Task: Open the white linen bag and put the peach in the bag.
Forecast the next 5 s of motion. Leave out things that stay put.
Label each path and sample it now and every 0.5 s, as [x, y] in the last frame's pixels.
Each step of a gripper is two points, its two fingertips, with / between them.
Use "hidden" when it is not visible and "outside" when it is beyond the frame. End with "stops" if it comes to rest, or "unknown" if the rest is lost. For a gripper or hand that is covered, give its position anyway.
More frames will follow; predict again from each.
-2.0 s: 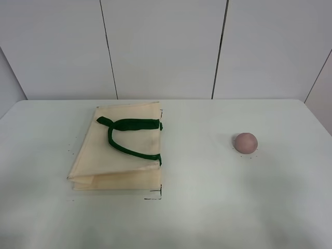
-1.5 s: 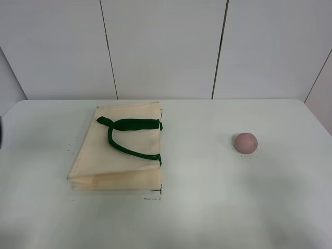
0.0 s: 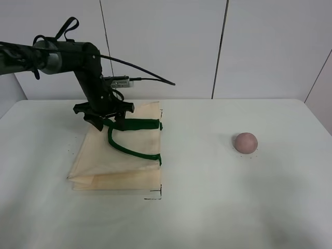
white linen bag with green handles: [120, 148] [120, 148] [120, 148] [120, 147] [119, 137] [120, 130] [121, 130] [122, 133] [122, 133] [122, 130] [122, 128]
pink peach: [246, 143] [246, 143] [246, 143] [246, 143] [246, 143] [246, 143] [246, 143] [246, 143] [246, 143] [228, 115] [204, 96]
left gripper: [101, 131]/[121, 130] [102, 142]/[123, 142] [112, 144]/[117, 144] [109, 110]/[112, 110] [101, 55]/[105, 54] [99, 38]/[102, 38] [99, 38]/[103, 37] [100, 43]/[104, 43] [100, 44]/[104, 43] [97, 38]/[101, 37] [95, 33]/[99, 33]
right gripper: outside outside outside outside outside [328, 177]/[331, 175] [265, 125]/[303, 121] [244, 137]/[275, 134] [233, 147]/[261, 143] [220, 117]/[243, 113] [199, 98]/[217, 93]

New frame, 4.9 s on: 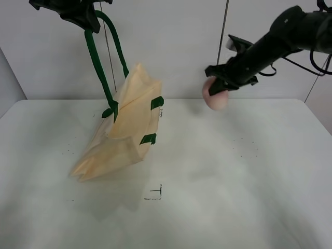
pink peach: [215, 93] [169, 106] [132, 121] [120, 134] stops
right gripper: [211, 95]/[228, 90] [163, 106]/[181, 103] [124, 116]/[145, 114] [140, 119]/[168, 117] [192, 114]/[221, 111] [240, 111]/[271, 108] [250, 115]/[284, 113] [298, 163]/[326, 160] outside outside outside

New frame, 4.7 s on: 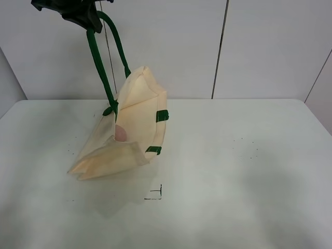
white linen bag with green handles: [125, 130] [126, 135] [127, 144] stops
left gripper: [98, 33]/[101, 33] [103, 54]/[106, 54] [112, 101]/[120, 101] [96, 106]/[117, 108] [66, 104]/[89, 104] [39, 109]/[65, 108] [3, 139]/[37, 140] outside outside outside outside

